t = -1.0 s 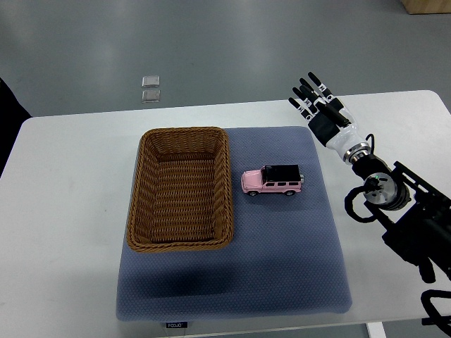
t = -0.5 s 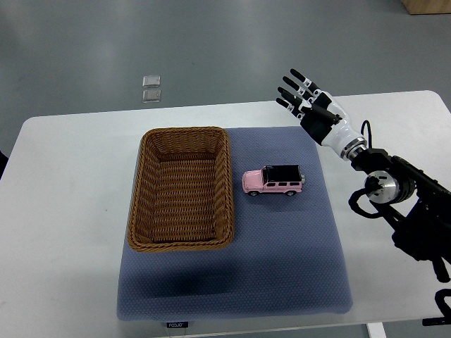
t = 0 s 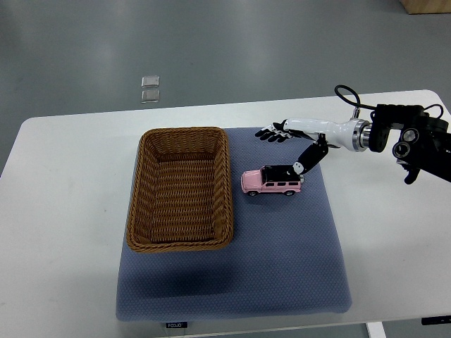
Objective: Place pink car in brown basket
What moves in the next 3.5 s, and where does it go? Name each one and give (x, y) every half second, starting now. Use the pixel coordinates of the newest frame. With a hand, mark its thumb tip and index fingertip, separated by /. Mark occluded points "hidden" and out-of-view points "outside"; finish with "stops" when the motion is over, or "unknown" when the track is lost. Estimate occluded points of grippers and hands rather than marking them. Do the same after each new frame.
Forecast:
pink toy car: (273, 180) (273, 180) (275, 176) (274, 148) (220, 138) (198, 148) (185, 171) (183, 191)
white and black robot hand: (295, 170)/(256, 134) (280, 196)/(255, 158) (285, 188)/(266, 157) (291, 159)/(272, 129) (239, 148)/(219, 119) (217, 158)/(195, 127) (198, 181)/(181, 152) (197, 195)/(171, 163)

